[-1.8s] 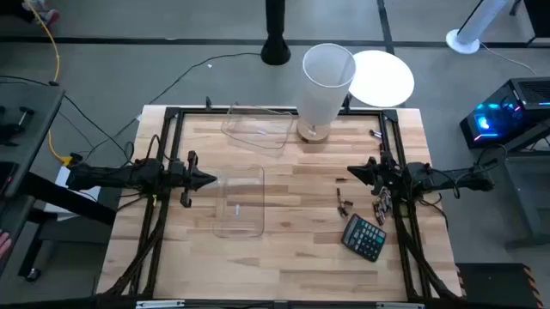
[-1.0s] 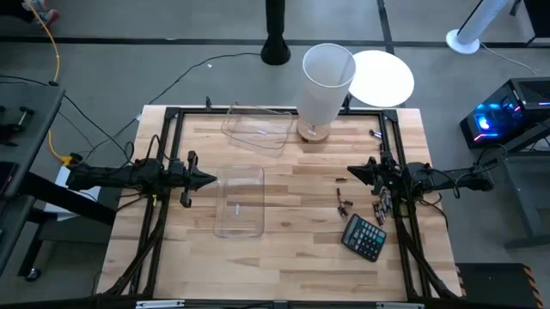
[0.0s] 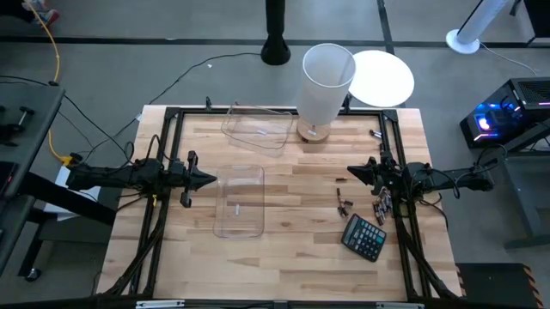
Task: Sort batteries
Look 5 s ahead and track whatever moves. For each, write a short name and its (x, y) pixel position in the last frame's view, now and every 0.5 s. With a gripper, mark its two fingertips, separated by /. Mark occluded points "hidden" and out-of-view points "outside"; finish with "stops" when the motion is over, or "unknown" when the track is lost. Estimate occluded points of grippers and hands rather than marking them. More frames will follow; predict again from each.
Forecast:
robot's left gripper: (216, 180)/(216, 180) (207, 149)/(207, 149) (247, 118)/(247, 118) (243, 96)/(243, 96) (239, 107)/(239, 107) (260, 143)/(261, 145) (248, 131)/(249, 135) (247, 132)/(247, 136) (221, 111)/(222, 115) stops
robot's right gripper: (347, 168)/(347, 168) (347, 168)/(347, 168) (348, 165)/(348, 165) (378, 126)/(378, 126) (338, 126)/(338, 126) (342, 152)/(342, 152) (346, 181)/(350, 173) (341, 183)/(342, 173) (316, 164)/(316, 163) (268, 127)/(271, 124) (302, 155)/(307, 146)

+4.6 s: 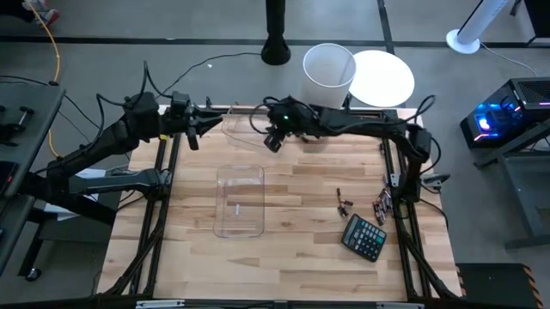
black and copper battery: (339, 193) (339, 193) (339, 193) (339, 193) hidden (259, 148) stops
robot's right gripper: (267, 128)/(271, 123) (315, 169)/(322, 161) (337, 194)/(347, 191) (332, 197)/(341, 194) (293, 159)/(293, 159) (265, 123)/(270, 120) (323, 181)/(328, 172) (352, 206)/(354, 198) (348, 205)/(351, 197) (346, 197)/(346, 196) (283, 147)/(284, 145)

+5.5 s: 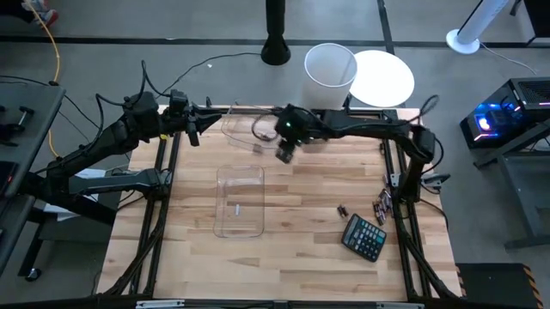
black and copper battery: (341, 212) hidden hidden hidden hidden hidden (312, 220) (313, 229) (313, 230) (313, 228) (312, 222)
robot's right gripper: (278, 147)/(282, 140) (342, 199)/(348, 194) (340, 209)/(346, 205) (340, 208)/(346, 204) (341, 205)/(344, 204) (330, 197)/(330, 197) (332, 198)/(333, 198) (332, 201)/(337, 198) (335, 200)/(340, 196) (344, 200)/(349, 196) (348, 201)/(353, 196)

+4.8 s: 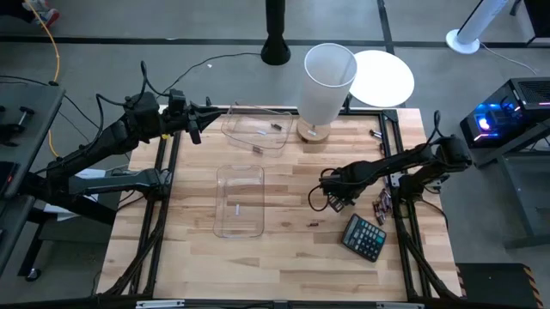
black and copper battery: (313, 225) (312, 217) (311, 210) (310, 203) (310, 196) (310, 190) (310, 190) hidden hidden hidden (248, 131)
black and copper battery: (351, 202) (351, 201) (352, 201) hidden (276, 131) (271, 138) (273, 139) (275, 139) hidden hidden (282, 131)
robot's right gripper: (346, 198)/(351, 193) (345, 199)/(350, 194) (344, 200)/(346, 198) (284, 142)/(285, 141) (275, 140)/(280, 136) (308, 190)/(309, 181) (305, 190)/(306, 182) (275, 166)/(275, 165) (276, 131)/(280, 127) (291, 175)/(293, 167) (351, 213)/(358, 207)

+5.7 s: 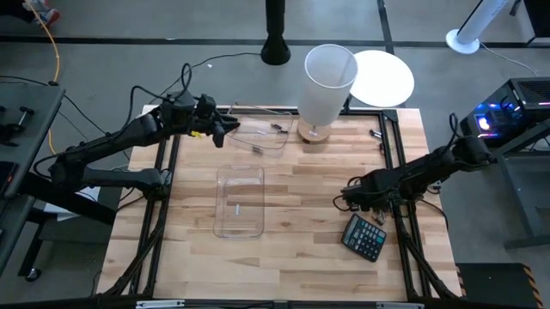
black and silver battery: (376, 208) hidden hidden hidden hidden (278, 134) stops
thin silver battery: (380, 209) (378, 209) (376, 209) (376, 209) (376, 209) (376, 209) (376, 210) (376, 211) (376, 211) (374, 212) (367, 211)
robot's left gripper: (237, 121)/(239, 124) (237, 121)/(239, 124) (223, 107)/(224, 111) (223, 108)/(224, 112) (223, 112)/(225, 116) (224, 112)/(226, 116) (226, 112)/(228, 116) (225, 109)/(227, 113) (227, 106)/(229, 110) (231, 108)/(234, 112) (231, 105)/(234, 109)
robot's right gripper: (369, 209)/(377, 208) (369, 206)/(369, 206) (323, 172)/(323, 172) (274, 130)/(276, 129) (290, 149)/(297, 143) (352, 200)/(362, 199) (364, 194)/(372, 197) (373, 196)/(380, 198) (380, 197)/(387, 199) (385, 199)/(391, 202) (383, 201)/(390, 203)

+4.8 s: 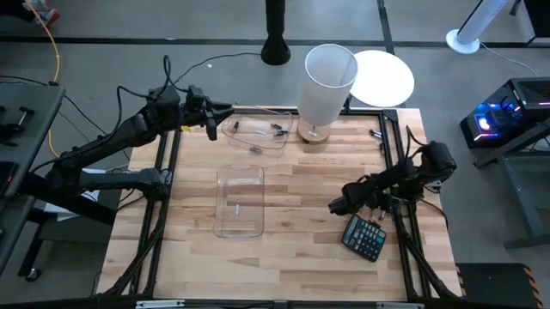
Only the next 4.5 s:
thin silver battery: (372, 214) (355, 205) (336, 194) (326, 189) (317, 184) (313, 182) (310, 181) (308, 180) (311, 182) (313, 183)
black and silver battery: hidden hidden hidden hidden hidden hidden hidden (335, 196) (328, 180) (322, 165)
thin black and copper battery: (382, 214) hidden hidden hidden hidden hidden hidden (327, 216) stops
robot's right gripper: (381, 199)/(388, 201) (389, 213)/(395, 214) (394, 211)/(399, 213) (377, 205)/(383, 207) (385, 204)/(391, 206) (391, 205)/(397, 206) (380, 208)/(386, 209) (379, 204)/(386, 205) (389, 225)/(395, 226) (376, 214)/(382, 215)

